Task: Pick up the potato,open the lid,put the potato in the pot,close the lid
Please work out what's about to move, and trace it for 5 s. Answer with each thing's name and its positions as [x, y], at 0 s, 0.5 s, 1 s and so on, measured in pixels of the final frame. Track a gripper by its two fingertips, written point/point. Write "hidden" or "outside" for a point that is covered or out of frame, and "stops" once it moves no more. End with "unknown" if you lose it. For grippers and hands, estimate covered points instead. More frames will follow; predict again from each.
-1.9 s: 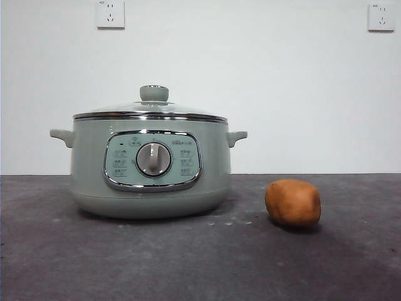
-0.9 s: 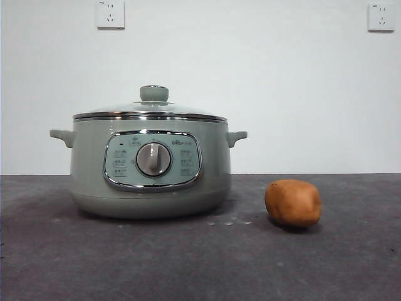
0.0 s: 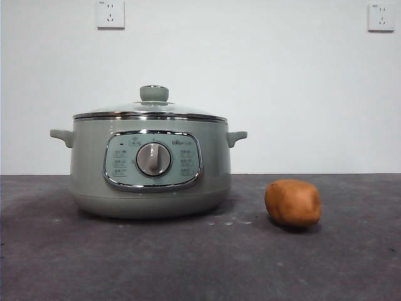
orange-brown potato: [293, 203] [293, 203] [293, 203] [293, 203] [294, 203] [339, 54] [381, 5] [390, 1] stops
glass pot lid with knob: [151, 107] [151, 107] [151, 107] [151, 107] [151, 107] [151, 107] [151, 107] [151, 107] [151, 107] [151, 107] [142, 87]
left gripper: outside outside outside outside outside [84, 6]/[128, 0] [127, 78]/[167, 69] [140, 97]/[180, 88] [139, 101]/[173, 99] [142, 100]/[168, 99] [135, 78]/[160, 75]
right gripper: outside outside [300, 101]/[356, 122] [262, 197]/[323, 202] [275, 204]/[315, 201] [318, 51]/[366, 56] outside outside outside outside outside

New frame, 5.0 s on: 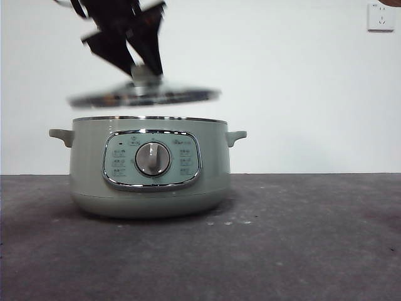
orange-brown potato: [390, 1] [337, 8] [203, 45] hidden hidden hidden hidden hidden hidden hidden hidden
glass pot lid with knob: [145, 92] [89, 4] hidden hidden hidden hidden hidden [132, 46] [145, 83] [152, 105] [151, 108]
left gripper: [135, 78]/[160, 75] outside outside outside outside outside outside [119, 26]/[150, 23] [134, 67]/[162, 65] [143, 97]/[170, 95] [143, 101]/[169, 99]
right gripper: outside outside [182, 40]/[213, 55] [141, 127]/[169, 134] [155, 155]/[185, 156] [152, 57]/[189, 71] outside outside outside outside outside

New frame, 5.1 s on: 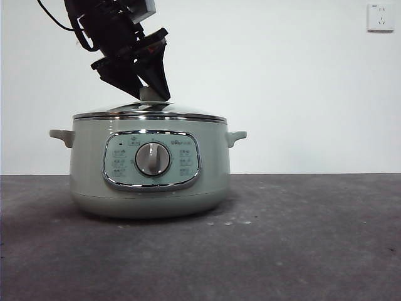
left gripper: [143, 101]/[169, 100] [139, 100]/[173, 97] [103, 19]/[144, 17] outside outside outside outside outside outside outside outside

